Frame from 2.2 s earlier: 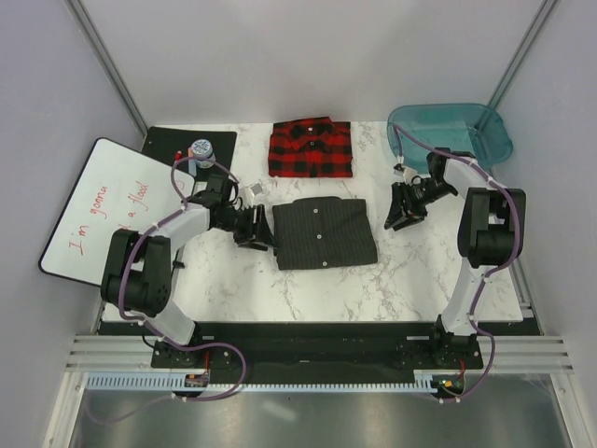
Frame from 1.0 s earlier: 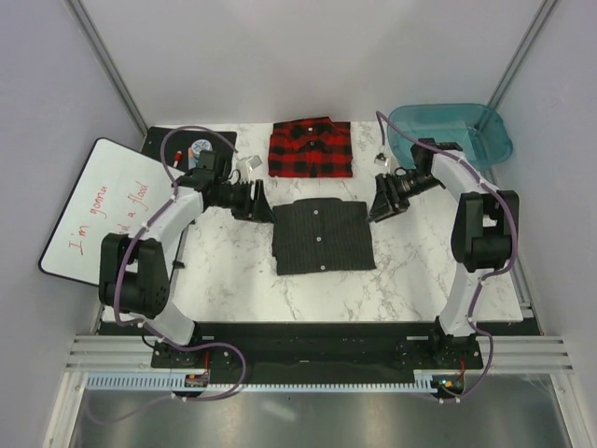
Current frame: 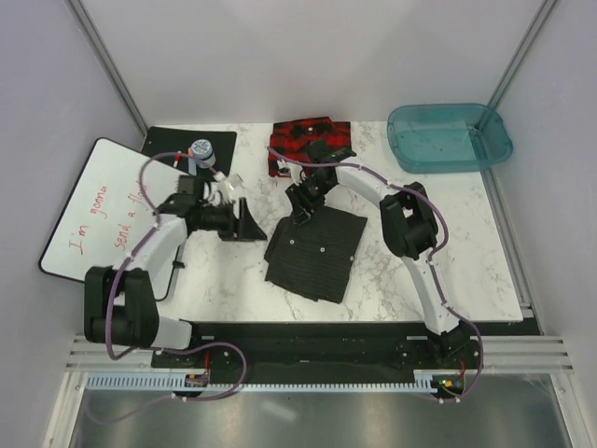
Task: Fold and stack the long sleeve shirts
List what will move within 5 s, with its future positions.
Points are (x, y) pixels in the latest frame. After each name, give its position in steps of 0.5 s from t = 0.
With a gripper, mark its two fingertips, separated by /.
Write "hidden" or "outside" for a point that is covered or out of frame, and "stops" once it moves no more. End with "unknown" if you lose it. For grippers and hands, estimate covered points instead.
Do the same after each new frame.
dark pinstriped shirt: (315, 253) (314, 253) (314, 254) (313, 256) (281, 210) (245, 159) (293, 224) (313, 260) (315, 239) (319, 230) (333, 268)
robot's left gripper: (258, 241)/(269, 240) (253, 248)/(268, 242) (272, 250)/(280, 243) (283, 251)/(289, 247) (283, 241)/(283, 241) (266, 152)/(267, 152) (319, 266)/(320, 267) (339, 266)/(347, 286) (259, 211)/(278, 219) (297, 239)/(300, 244) (336, 272)/(342, 284)
robot's right gripper: (295, 224)/(302, 217) (320, 245)/(327, 239) (326, 260)/(332, 257) (325, 260)/(332, 257) (320, 253)/(330, 249) (355, 220)/(367, 220) (374, 239)/(384, 244) (385, 246)/(395, 251) (361, 230)/(366, 231) (378, 201)/(390, 199) (393, 234)/(403, 234)

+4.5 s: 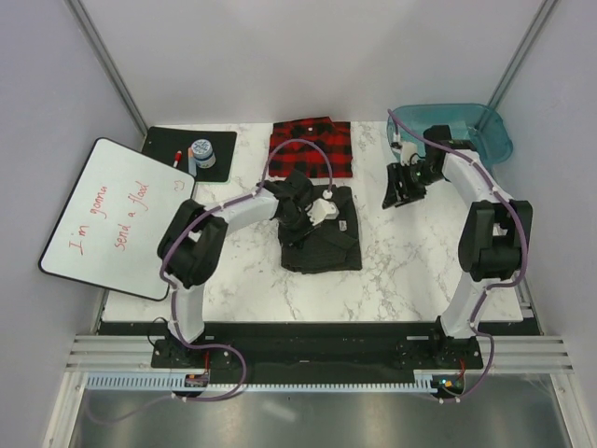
dark pinstriped shirt: (319, 230) (334, 268) (330, 280) (326, 280) (327, 277) (328, 271) stops
robot's left gripper: (299, 243)/(301, 247) (333, 261)/(340, 274) (267, 243)/(277, 246) (273, 243)/(278, 245) (280, 248)/(286, 251) (276, 248)/(282, 251) (274, 253)/(284, 258) (274, 259)/(282, 263) (271, 258)/(280, 262) (270, 262)/(279, 266) (278, 262)/(278, 262)
robot's right gripper: (381, 205)/(393, 204) (393, 235)/(402, 235) (351, 238)/(353, 237) (360, 210)/(366, 208) (361, 257)/(367, 258) (355, 234)/(362, 233) (357, 240)/(366, 237) (360, 241)/(363, 240) stops

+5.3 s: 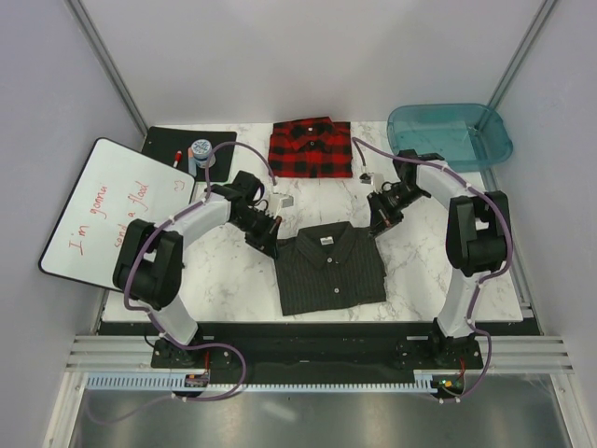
dark pinstriped shirt: (330, 269) (327, 266) (320, 251) stops
robot's left gripper: (277, 257)/(277, 257) (275, 259)/(275, 259) (269, 227)/(275, 229) (297, 265)/(306, 272) (287, 278)/(295, 271) (295, 225)/(301, 224) (277, 226)/(285, 220) (256, 211)/(269, 217) (263, 211)/(271, 225) (274, 216)/(278, 230) (279, 225)/(280, 235)
robot's right gripper: (369, 238)/(369, 238) (366, 248)/(369, 247) (362, 228)/(369, 227) (335, 261)/(341, 260) (342, 279)/(348, 284) (345, 229)/(350, 230) (342, 226)/(348, 227) (365, 214)/(380, 206) (355, 224)/(366, 209) (355, 225)/(362, 213) (353, 228)/(356, 222)

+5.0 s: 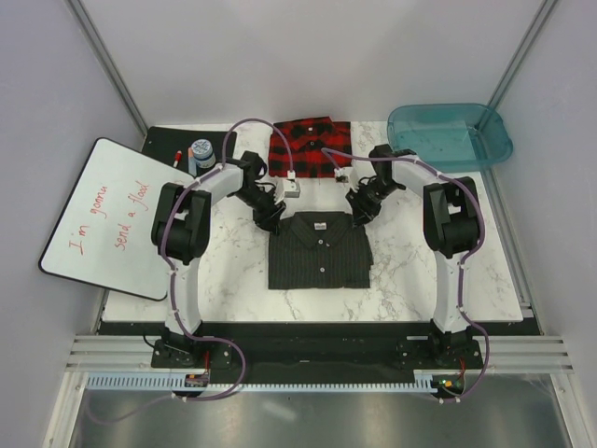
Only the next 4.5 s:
dark pinstriped shirt: (320, 250) (313, 239) (306, 190) (313, 159) (314, 151) (313, 148) stops
robot's left gripper: (279, 228)/(280, 234) (275, 219)/(275, 219) (271, 163)/(271, 163) (272, 139)/(272, 139) (270, 126)/(270, 126) (270, 121)/(270, 121) (272, 124)/(272, 124) (262, 118)/(275, 128) (232, 71)/(261, 87) (232, 167)/(259, 178)
robot's right gripper: (353, 228)/(355, 225) (352, 219)/(352, 219) (349, 167)/(349, 167) (352, 127)/(352, 127) (352, 114)/(352, 114) (351, 113)/(351, 113) (350, 117)/(350, 117) (342, 123)/(362, 111) (359, 85)/(390, 69) (371, 169)/(399, 152)

